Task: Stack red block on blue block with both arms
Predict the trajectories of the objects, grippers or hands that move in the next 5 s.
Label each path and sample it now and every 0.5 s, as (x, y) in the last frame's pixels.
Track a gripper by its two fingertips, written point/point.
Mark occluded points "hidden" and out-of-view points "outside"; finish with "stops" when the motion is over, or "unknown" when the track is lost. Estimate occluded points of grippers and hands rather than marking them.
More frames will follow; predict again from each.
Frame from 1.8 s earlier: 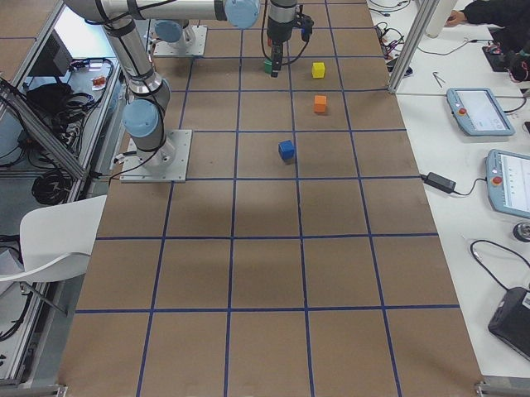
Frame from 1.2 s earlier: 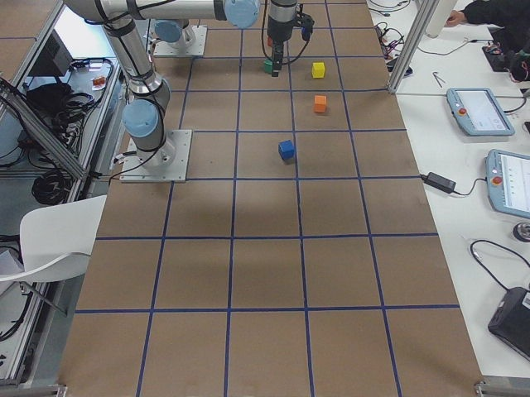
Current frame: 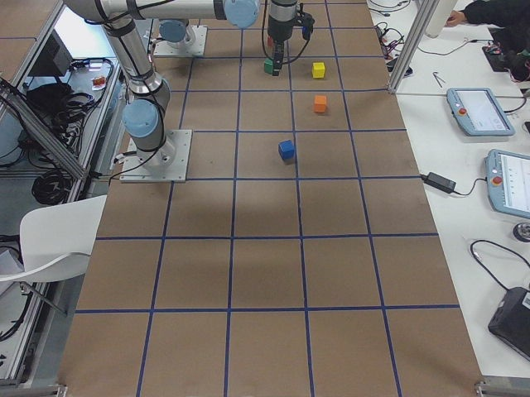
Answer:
red block: (273, 41) hidden hidden hidden hidden hidden (287, 64) (294, 76) (296, 83) stops
robot's left gripper: (276, 8)/(273, 17) (270, 22)/(266, 32) (272, 28)/(268, 39) (274, 34)/(270, 43) (279, 32)/(277, 38) (286, 37)/(286, 44) (286, 60)/(287, 66) (295, 72)/(297, 79) (294, 80)/(296, 88) (296, 53)/(298, 65) (294, 12)/(294, 23)

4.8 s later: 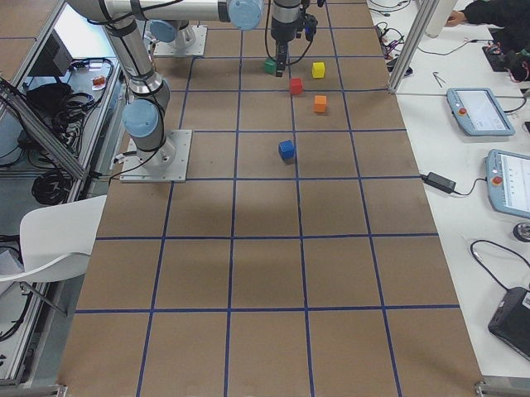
red block: (296, 86) (296, 86) (296, 86) (296, 86) (296, 86) (296, 86) (295, 88) (293, 92) (291, 96) (290, 108) (291, 129)
robot's left gripper: (296, 26)/(296, 37) outside/(288, 7) outside stops
robot's right gripper: (279, 59)/(279, 76) (289, 57)/(291, 73) (296, 54)/(299, 69) (296, 61)/(299, 75) (296, 73)/(299, 86) (295, 77)/(298, 89) (296, 78)/(298, 86) (295, 69)/(297, 77) (291, 80)/(293, 89) (291, 109)/(294, 120) (291, 126)/(296, 136)

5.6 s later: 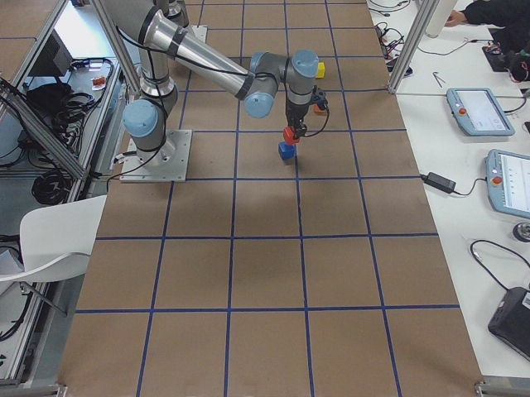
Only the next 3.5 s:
robot's right gripper: (291, 128)/(296, 138) (289, 131)/(293, 141) (287, 133)/(292, 143) (287, 129)/(293, 144) (285, 111)/(291, 129) (279, 82)/(280, 100) (272, 62)/(272, 79) (270, 58)/(270, 75)

